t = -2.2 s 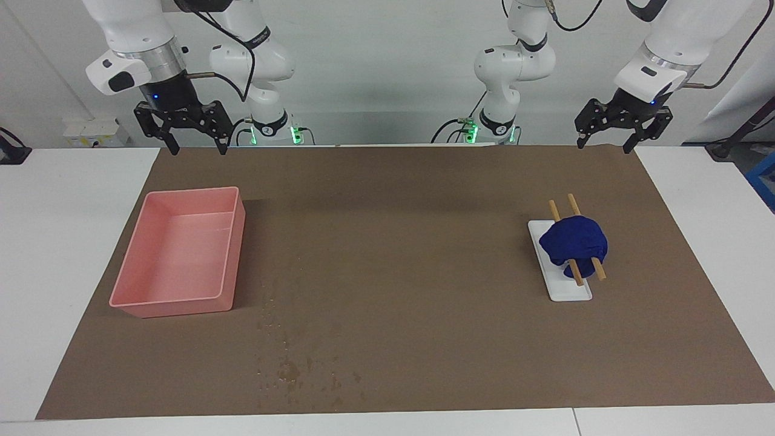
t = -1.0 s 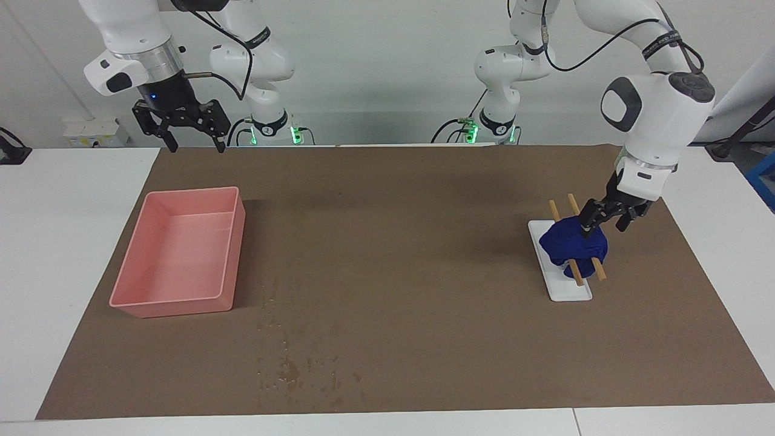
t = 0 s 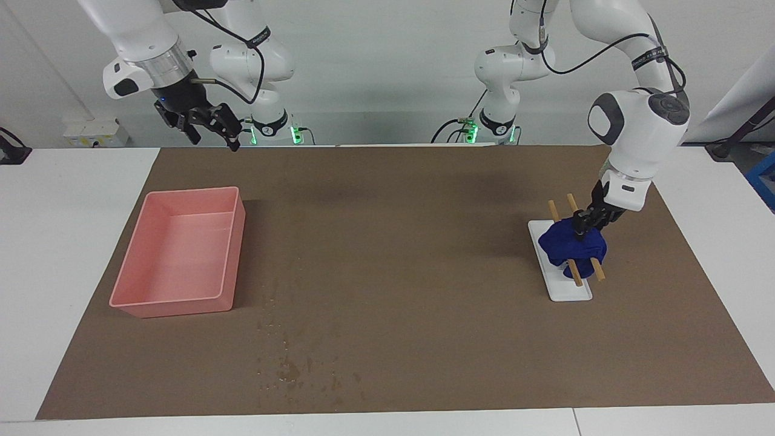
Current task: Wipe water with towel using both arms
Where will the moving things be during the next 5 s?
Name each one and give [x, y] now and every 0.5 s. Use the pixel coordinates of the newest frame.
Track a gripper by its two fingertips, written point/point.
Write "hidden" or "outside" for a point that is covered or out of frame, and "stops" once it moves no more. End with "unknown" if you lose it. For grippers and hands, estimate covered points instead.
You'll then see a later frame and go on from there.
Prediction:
blue towel: [573, 245] [565, 233] [553, 222] [455, 193] [394, 181] [357, 166] [347, 161] [346, 163] [348, 163] [345, 162] [304, 156]
robot's left gripper: [579, 240]/[594, 235] [590, 233]/[595, 231] [568, 213]/[570, 210] [471, 184]/[471, 180] [406, 170]/[407, 166] [364, 151]/[364, 147] [351, 143]/[351, 140] [350, 143]/[350, 140] [350, 145]/[350, 138] [403, 173]/[403, 159] [497, 205]/[517, 194]
robot's right gripper: [199, 141]/[236, 148] [211, 143]/[243, 151] [218, 142]/[247, 152] [255, 148]/[271, 161] [307, 146]/[310, 167] [340, 150]/[342, 172] [349, 151]/[351, 173] [353, 162]/[355, 169] [353, 164]/[355, 168] [342, 159]/[346, 162] [297, 151]/[303, 152]

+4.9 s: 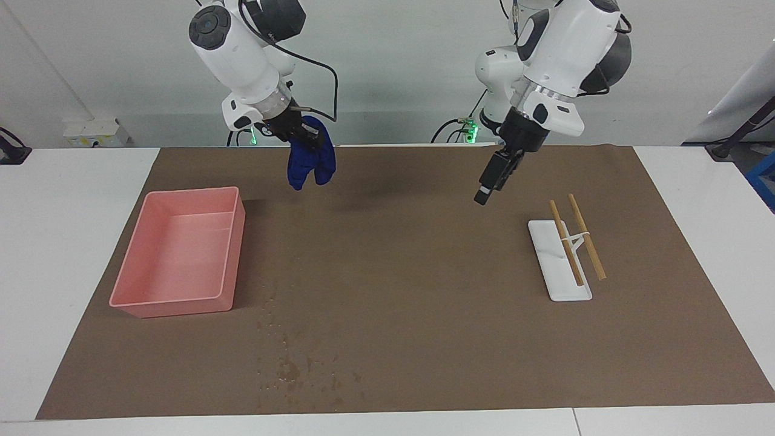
blue towel: [310, 154] [282, 163] [280, 175] [289, 191] [295, 203] [298, 212] [296, 228] [283, 253] [267, 280] [267, 291] [281, 284]
robot's left gripper: [480, 203]/[494, 190] [538, 180]/[578, 173] [562, 162]/[605, 159] [572, 158]/[614, 158] stops
robot's right gripper: [309, 151]/[315, 152] [276, 154]/[282, 154] [275, 171]/[281, 170] [283, 187]/[289, 187] [295, 199]/[301, 199] [297, 218]/[302, 219] [294, 233]/[299, 234] [277, 262]/[283, 262] [259, 281]/[266, 280] [266, 284]/[273, 283] [289, 271]/[295, 271]

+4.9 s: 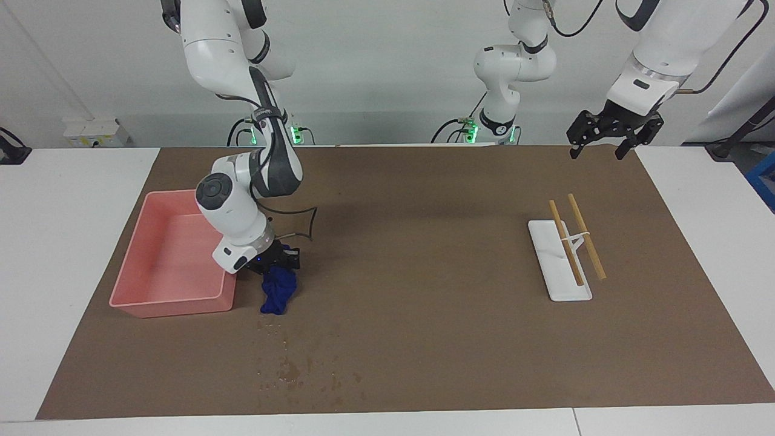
blue towel: [279, 287] [290, 272] [303, 240] [304, 223] [303, 218] [296, 226] [282, 254] [269, 283] [270, 278] [284, 252] [299, 236]
robot's right gripper: [284, 274]/[290, 273] [306, 256]/[310, 256] [316, 228]/[316, 228] [316, 211]/[316, 211] [312, 205]/[312, 205] [298, 212]/[298, 212] [288, 244]/[288, 244] [268, 279]/[268, 279] [276, 263]/[276, 263] [301, 239]/[301, 239] [321, 222]/[321, 222]

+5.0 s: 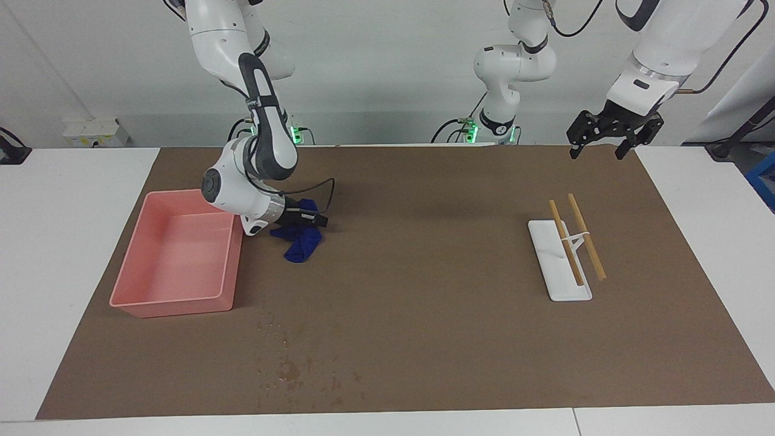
blue towel: [300, 235] [316, 220] [305, 217] [272, 228] [279, 232] [289, 224] [309, 226] [292, 253] [276, 286] [267, 296] [232, 277]
robot's right gripper: [322, 221]/[322, 221] [335, 208]/[335, 208] [299, 202]/[299, 202] [266, 217]/[266, 217] [289, 219]/[289, 219] [304, 211]/[304, 211] [333, 218]/[333, 218] [313, 247]/[313, 247] [290, 280]/[290, 280] [282, 296]/[282, 296] [235, 266]/[235, 266]

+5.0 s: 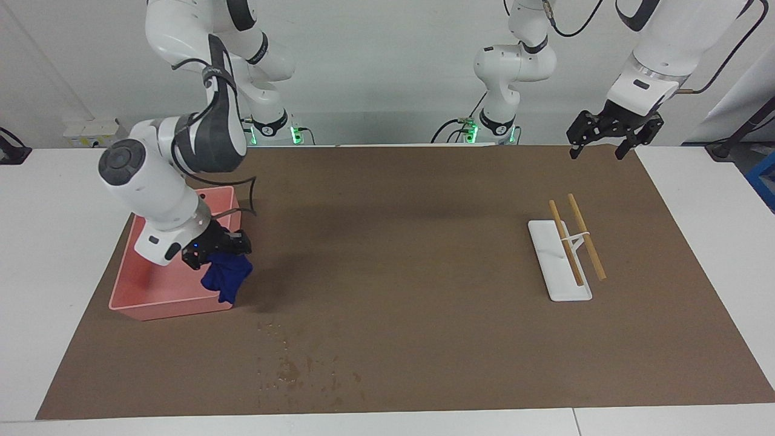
blue towel: [226, 274] [182, 239] [156, 232] [174, 240] [190, 253] stops
robot's right gripper: [229, 261]/[229, 261] [142, 199]/[142, 199] [162, 222]/[162, 222] [161, 230]/[174, 225] [141, 222]/[182, 209] [135, 161]/[182, 148] [147, 153]/[194, 139] [173, 153]/[221, 144] [163, 153]/[211, 146] stops

